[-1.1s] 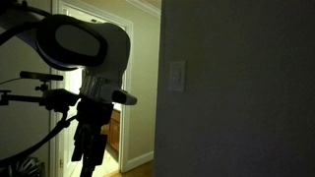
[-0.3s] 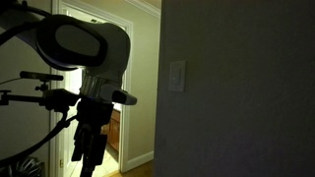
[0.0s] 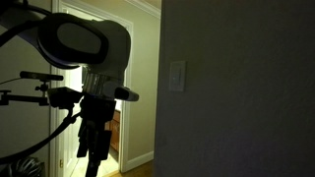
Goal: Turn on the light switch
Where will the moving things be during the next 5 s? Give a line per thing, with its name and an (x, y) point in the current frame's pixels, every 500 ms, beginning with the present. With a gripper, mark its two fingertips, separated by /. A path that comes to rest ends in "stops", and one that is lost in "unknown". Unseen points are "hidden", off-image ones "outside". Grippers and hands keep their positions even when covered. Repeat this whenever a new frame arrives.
gripper: outside/(81, 159) (124, 146)/(111, 135) (134, 132)/(119, 123) (132, 131)/(117, 123) (145, 111)/(129, 107) (160, 99)/(150, 97) (169, 89)/(167, 89) (172, 83)/(171, 83) (178, 76)/(177, 76) (181, 77)/(180, 77) (182, 77)/(181, 77)

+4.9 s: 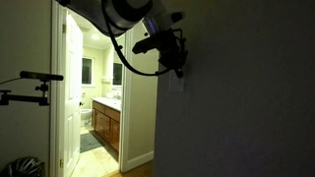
gripper: (182, 77)/(181, 77) (182, 77)/(181, 77) (179, 80)/(178, 80) (178, 80)/(177, 80) (179, 76)/(178, 76) (179, 76)/(178, 76) (180, 75)/(179, 75) (180, 76)/(179, 76) (180, 76)/(179, 76) (180, 76)/(179, 76) (171, 85)/(170, 85)

